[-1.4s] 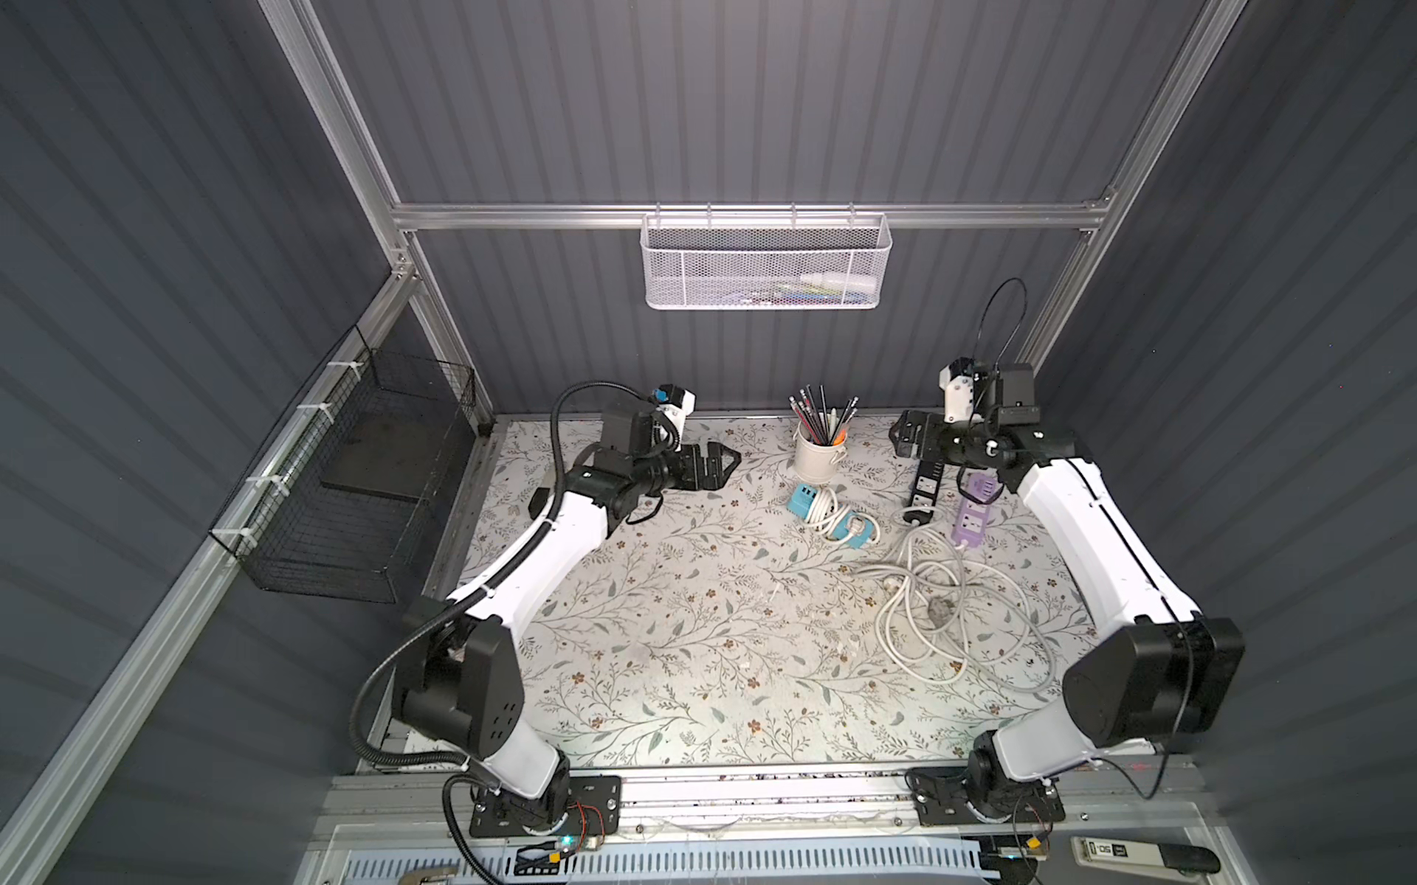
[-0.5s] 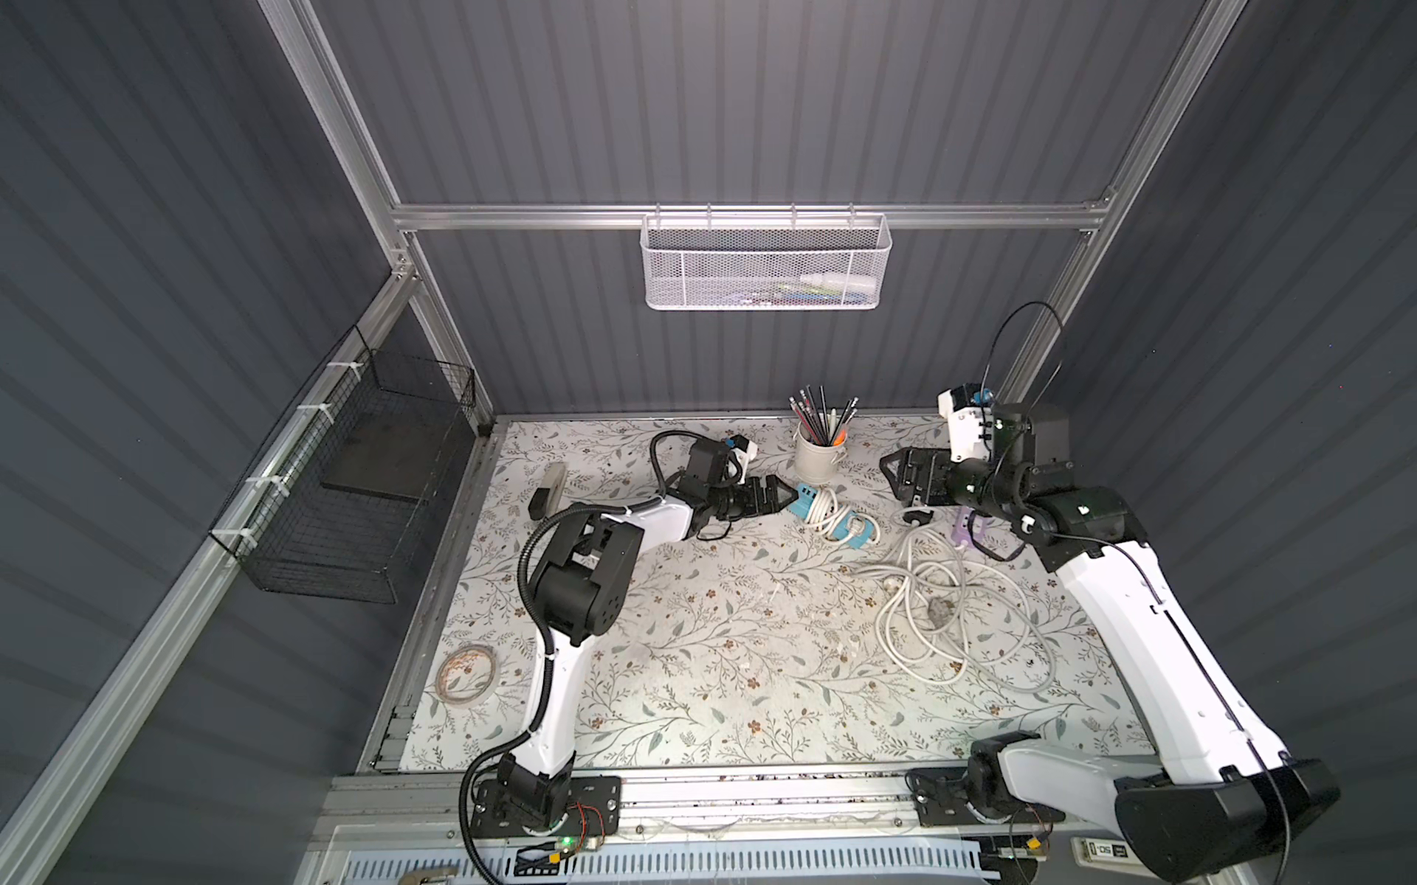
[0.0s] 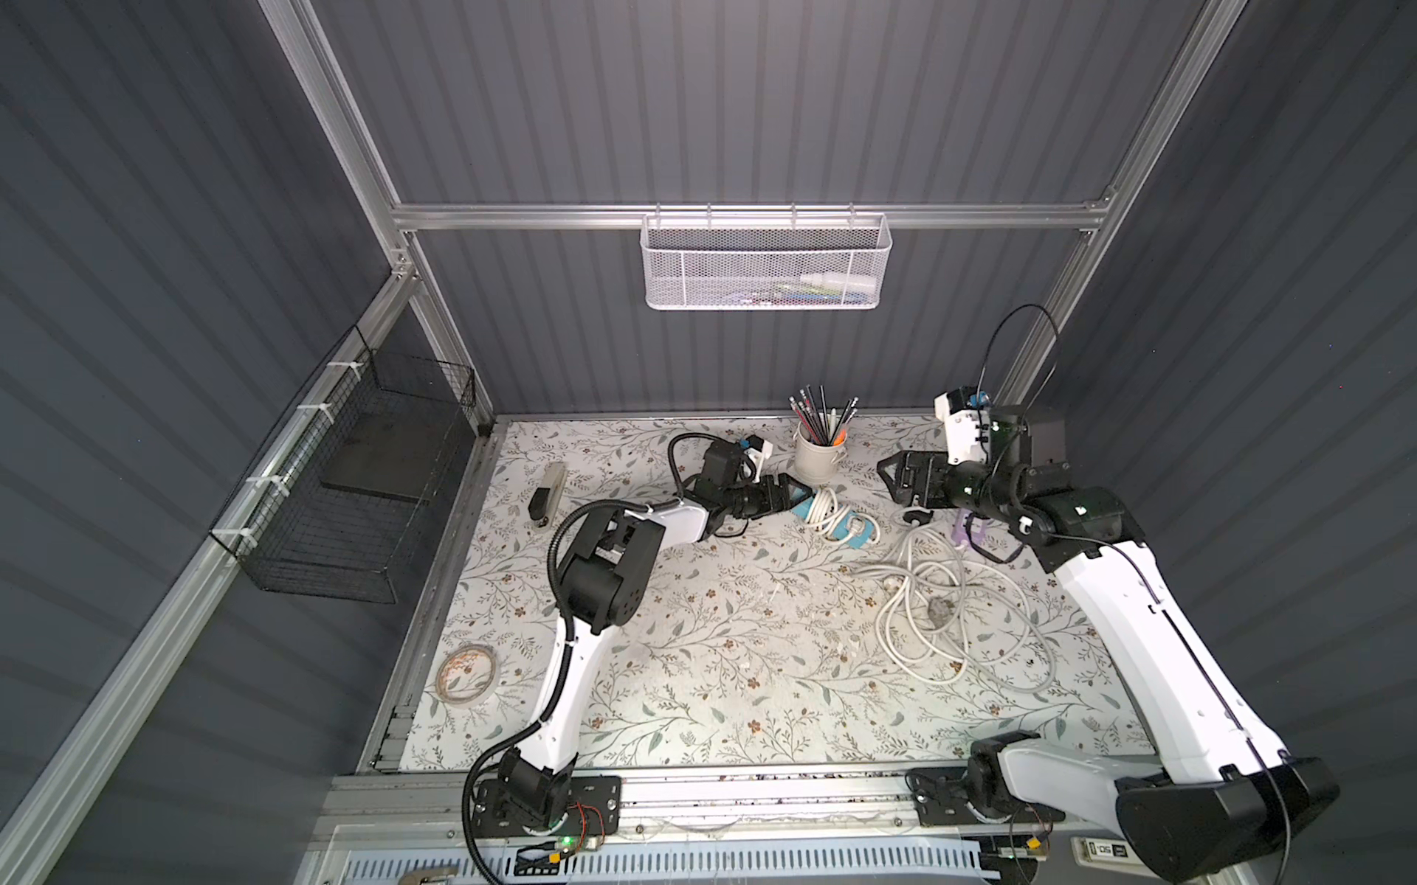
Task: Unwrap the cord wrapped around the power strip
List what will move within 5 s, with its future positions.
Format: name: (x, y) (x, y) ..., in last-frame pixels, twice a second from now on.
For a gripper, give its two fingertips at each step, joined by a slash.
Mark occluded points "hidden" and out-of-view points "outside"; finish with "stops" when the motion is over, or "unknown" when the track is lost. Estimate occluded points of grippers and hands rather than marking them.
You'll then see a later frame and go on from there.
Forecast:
blue power strip: (832, 518) (835, 520) (838, 521) (845, 522) (855, 522) (833, 501) (794, 462) (771, 420) (755, 426) (746, 424) (744, 418)
white power cord with plug: (839, 520) (842, 522) (845, 524) (852, 524) (862, 524) (842, 504) (806, 467) (784, 426) (768, 431) (759, 428) (757, 423)
robot's left gripper: (788, 500)/(812, 492) (796, 499)/(813, 494) (801, 502)/(816, 497) (805, 509)/(822, 504) (826, 506)/(832, 504) (805, 504)/(814, 502) (770, 452)/(781, 451) (748, 417)/(761, 420) (730, 423)/(745, 428) (719, 418)/(734, 423) (717, 416)/(733, 421)
robot's right gripper: (880, 466)/(934, 467) (879, 470)/(933, 471) (878, 473)/(932, 473) (879, 472)/(932, 473) (878, 475)/(931, 476) (876, 475)/(928, 476) (853, 469)/(902, 469) (788, 469)/(835, 460) (764, 451)/(812, 438) (767, 449)/(805, 438) (767, 453)/(794, 446)

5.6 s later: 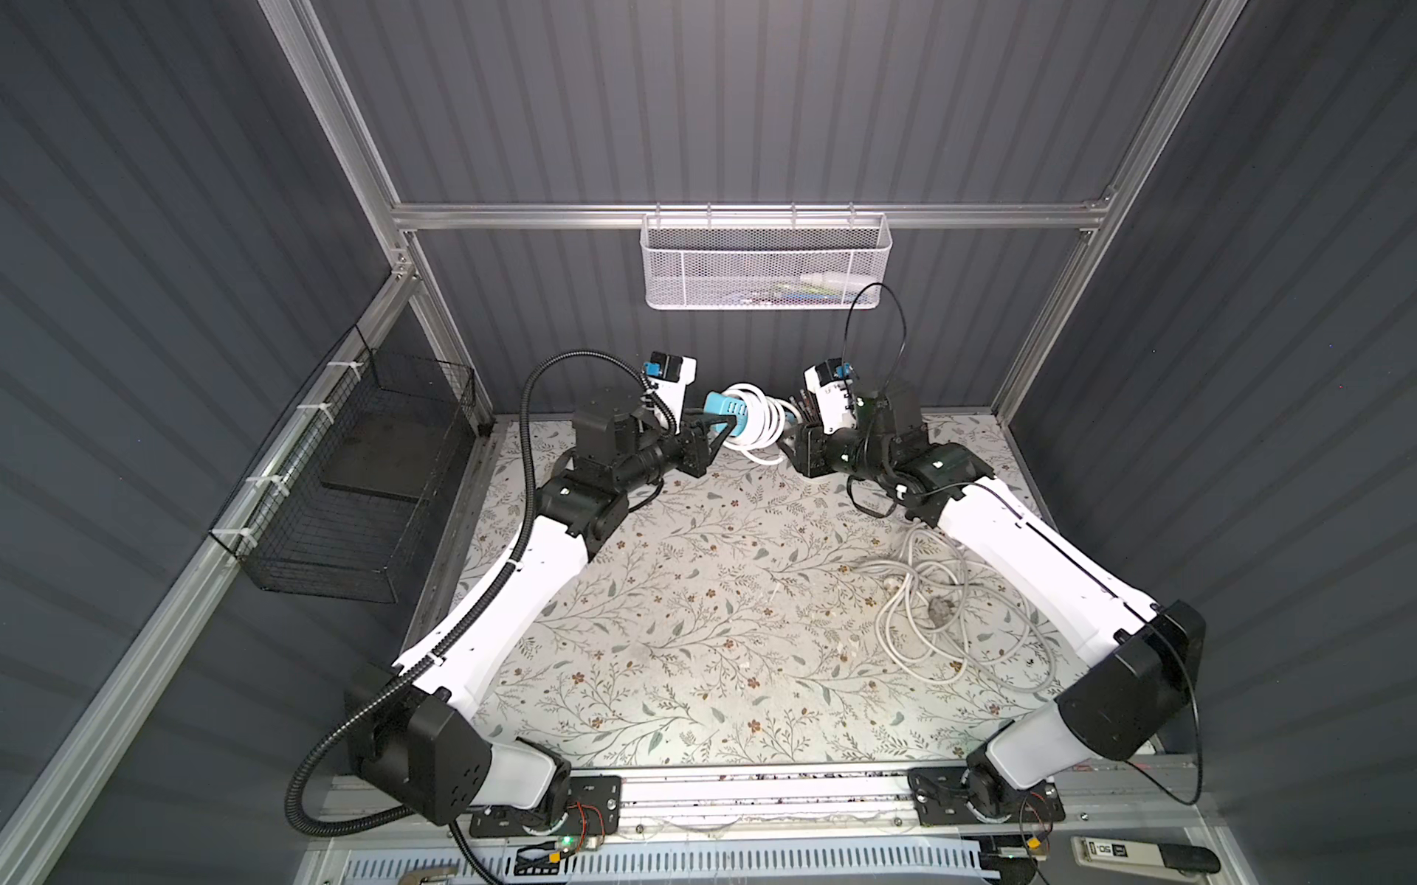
robot's right gripper: (777, 438)/(798, 434) (777, 434)/(783, 433) (775, 430)/(784, 430) (775, 427)/(784, 426) (787, 424)/(794, 423) (785, 422)/(792, 420) (783, 414)/(792, 412) (796, 422)/(803, 421) (783, 418)/(792, 417) (764, 422)/(773, 420) (785, 426)/(793, 425)

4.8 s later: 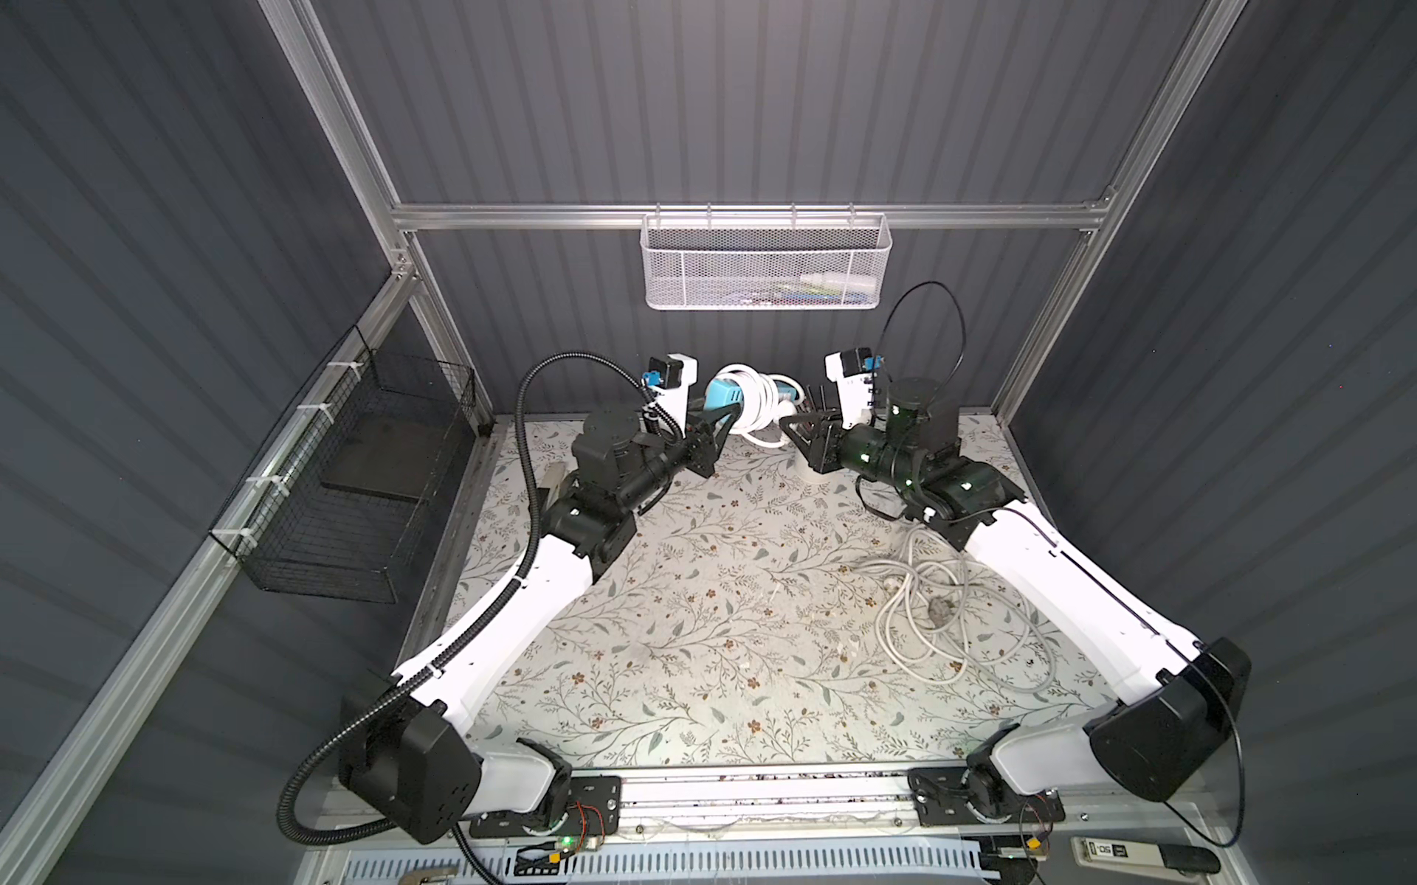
blue power strip: (751, 398) (755, 403) (748, 405) (741, 406) (737, 407) (736, 408) (732, 400) (731, 396) (743, 395) (755, 394) (753, 438)
robot's left gripper: (717, 398)/(734, 405) (719, 400)/(736, 408) (719, 401)/(736, 408) (710, 404)/(727, 410) (701, 397)/(719, 403) (703, 408)/(720, 414) (695, 398)/(712, 403) (692, 394)/(710, 400) (692, 376)/(711, 382) (718, 386)/(733, 392) (719, 438)/(732, 443)
robot's right gripper: (783, 422)/(791, 421) (793, 433)/(800, 432) (770, 461)/(776, 458) (746, 461)/(752, 460) (765, 439)/(770, 439) (791, 419)/(796, 420) (847, 363)/(851, 365) (872, 368)/(876, 369) (838, 452)/(842, 453) (793, 464)/(797, 466) (834, 370)/(839, 372)

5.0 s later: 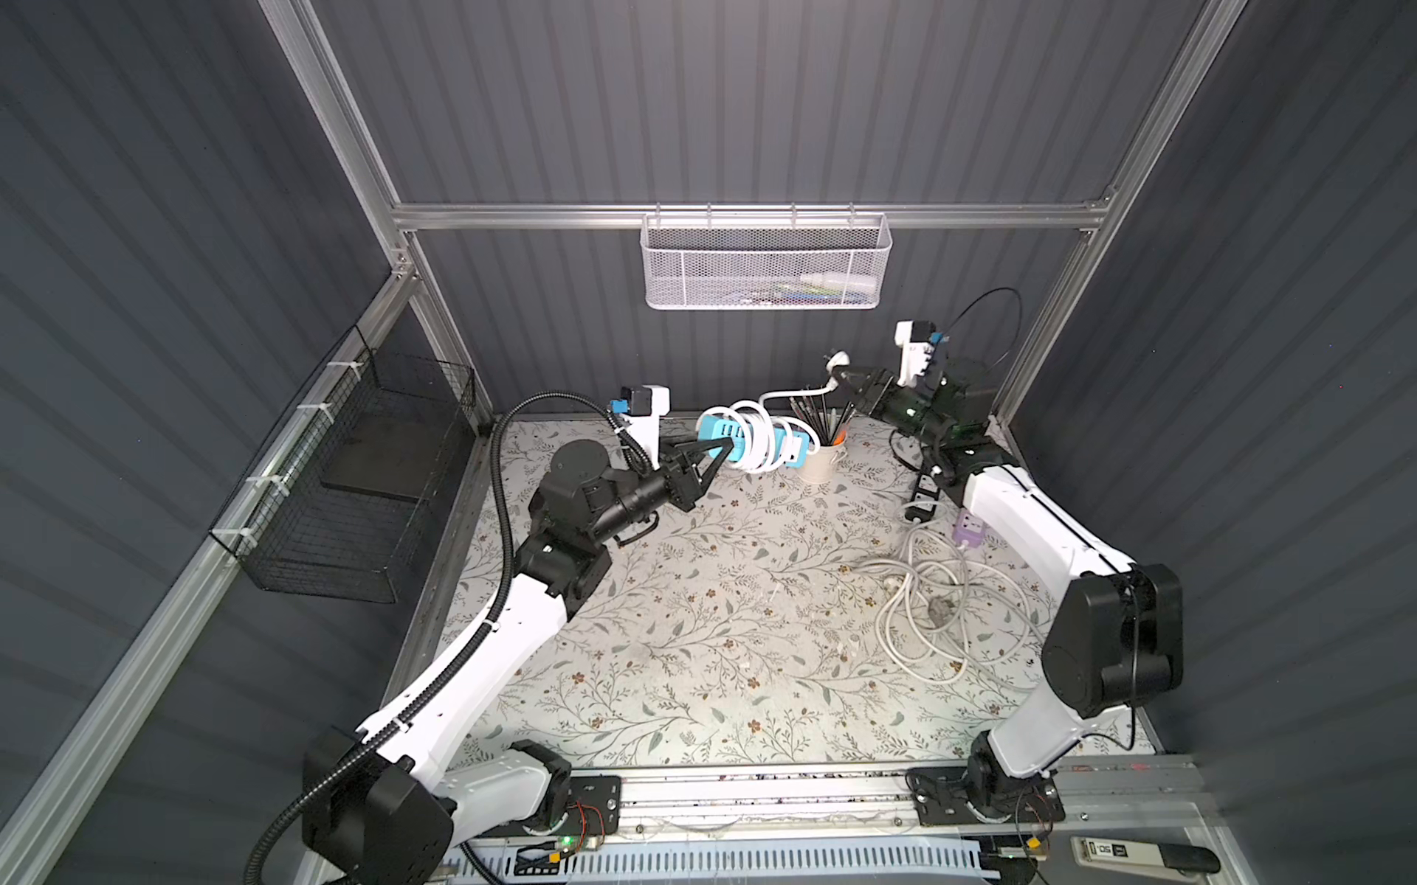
blue power strip: (753, 438) (755, 458) (744, 462) (716, 411) (719, 378) (733, 380) (749, 385) (759, 386) (763, 384) stops
white power cord with plug: (764, 431) (788, 435) (797, 438) (764, 431) (763, 417) (771, 419) (787, 422) (796, 423) stops
robot's left gripper: (719, 438)/(732, 443) (722, 454)/(735, 458) (710, 456)/(724, 461) (684, 413)/(702, 417) (693, 379)/(711, 385) (702, 378)/(718, 384) (713, 383)/(728, 390) (724, 379)/(738, 386) stops
robot's right gripper: (834, 370)/(839, 372) (919, 321)/(922, 323) (976, 321)/(979, 324) (921, 429)/(926, 433) (870, 512)/(877, 515) (837, 533)/(844, 536) (828, 527)/(855, 542) (807, 456)/(837, 460) (782, 423)/(809, 408) (760, 412)/(786, 391) (769, 402)/(771, 401)

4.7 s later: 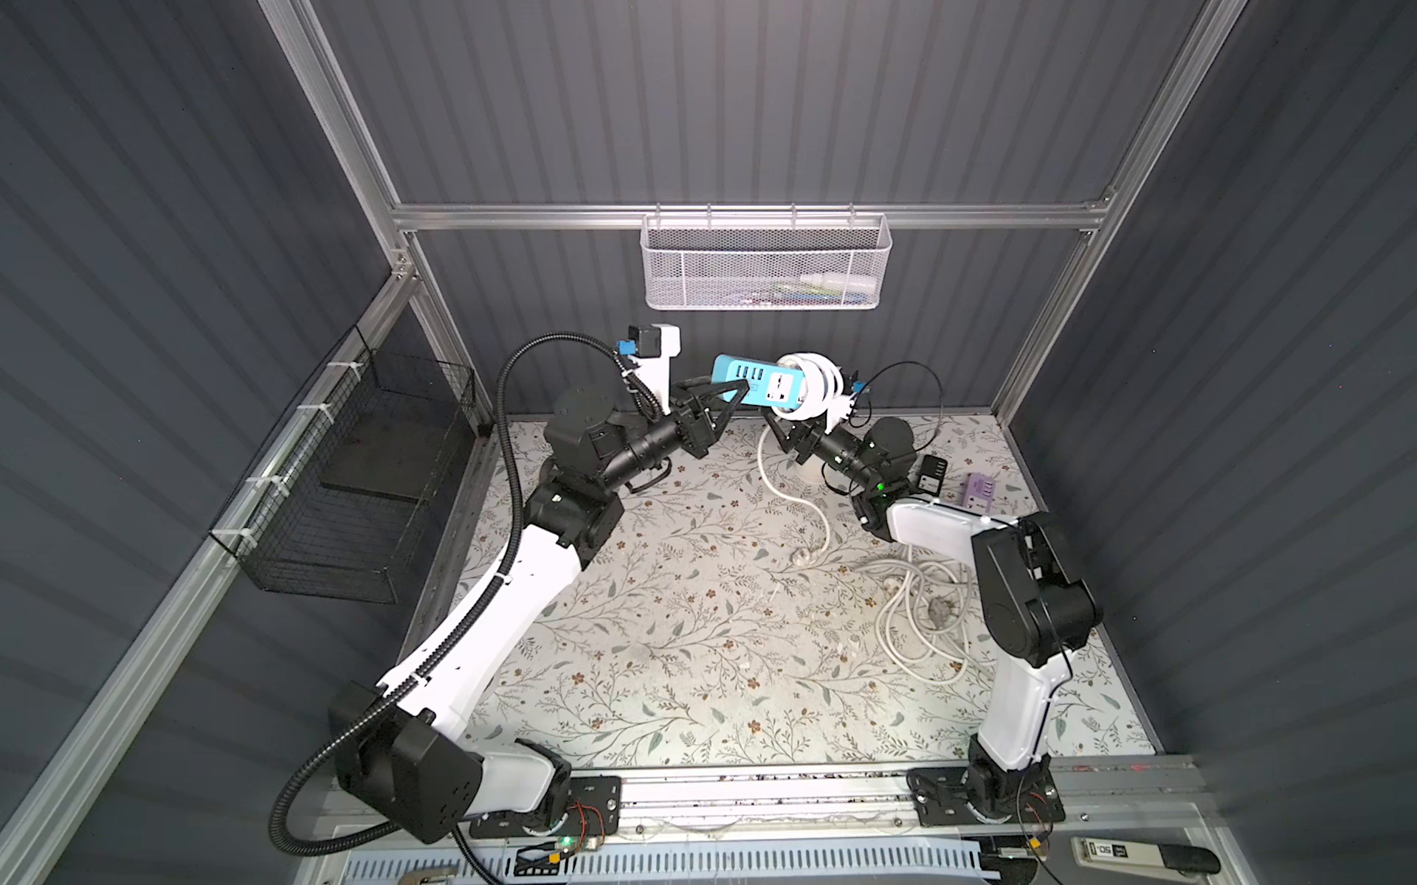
blue power strip: (773, 385) (768, 394) (763, 403) (766, 403) (772, 401) (777, 398) (776, 437) (749, 432) (727, 400) (725, 375) (727, 366)
white power cord with plug: (804, 420) (809, 419) (814, 418) (810, 422) (805, 427) (799, 431) (816, 436) (820, 443) (804, 455) (786, 459) (786, 462)
robot's left gripper: (733, 379)/(746, 384) (732, 375)/(745, 381) (727, 399)/(740, 403) (731, 388)/(745, 392) (736, 360)/(749, 364) (740, 396)/(750, 398) (744, 444)/(753, 445) (716, 443)/(729, 443) (699, 391)/(715, 394) (693, 378)/(709, 381) (691, 369)/(707, 372)
robot's right gripper: (762, 408)/(775, 397) (780, 400)/(782, 400) (832, 375)/(834, 375) (830, 436)/(832, 434) (793, 493)/(795, 492) (801, 437)/(803, 437) (850, 368)/(852, 368) (908, 394)/(910, 394) (889, 479)/(891, 480) (831, 548)/(834, 549) (827, 561)/(829, 562)

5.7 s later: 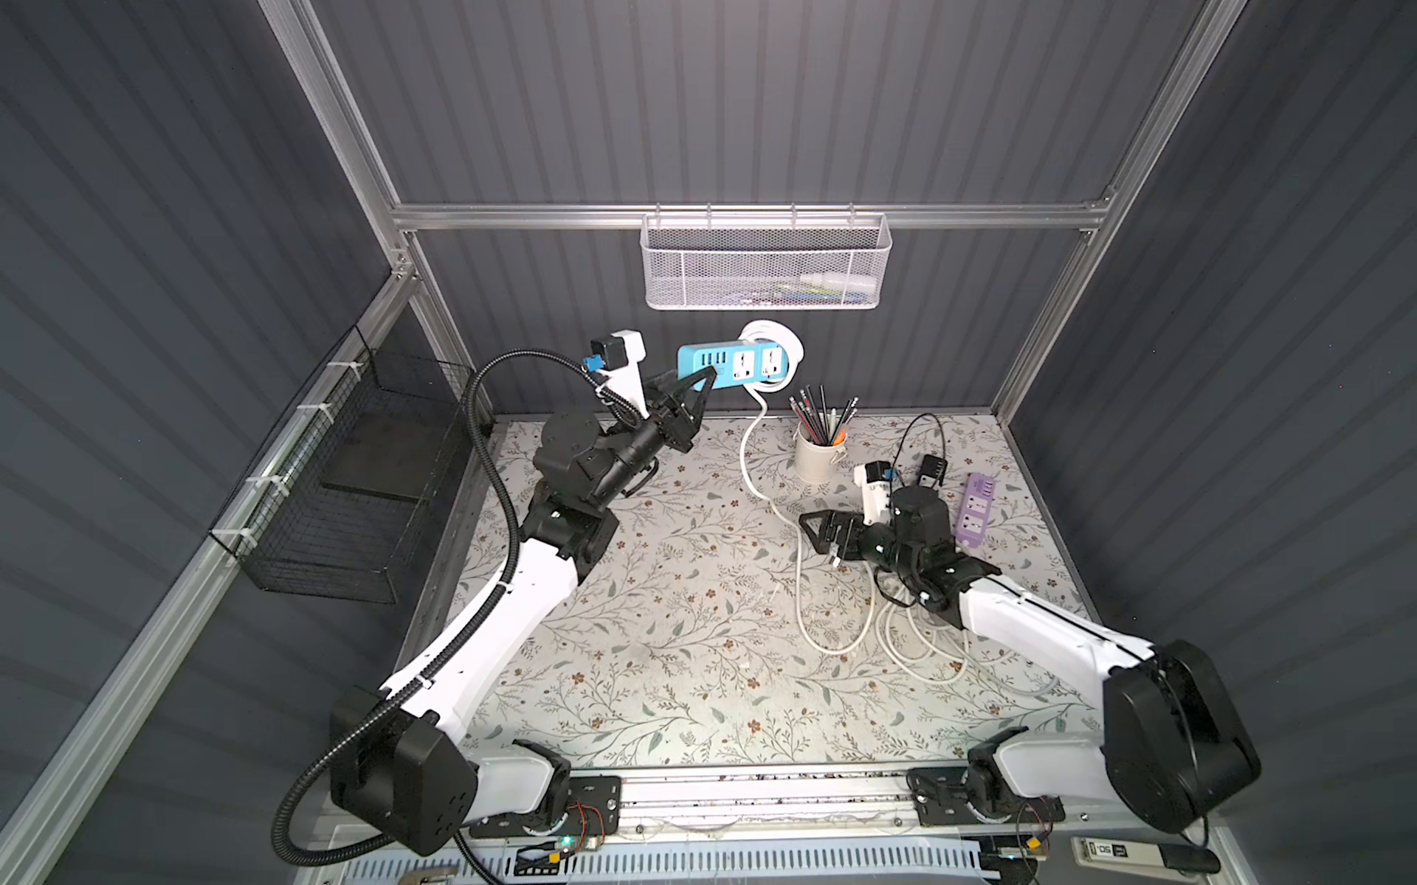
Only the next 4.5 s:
blue power strip: (735, 365) (751, 373) (760, 379) (764, 383) (764, 397) (756, 414) (747, 401) (754, 382) (783, 408) (799, 444)
robot's left gripper: (698, 367)/(713, 371) (712, 374)/(725, 379) (718, 378)/(730, 383) (718, 376)/(730, 380) (720, 402)/(731, 405) (716, 416)/(727, 418) (709, 393)/(722, 396) (715, 383)/(727, 385) (740, 408)/(749, 410) (763, 445)/(771, 446)
robot's right gripper: (801, 518)/(841, 519) (772, 447)/(805, 431) (760, 423)/(773, 415) (767, 415)/(768, 414) (792, 372)/(793, 371) (839, 355)/(840, 354) (844, 436)/(846, 435) (782, 491)/(783, 490) (766, 433)/(768, 432) (803, 378)/(805, 378)

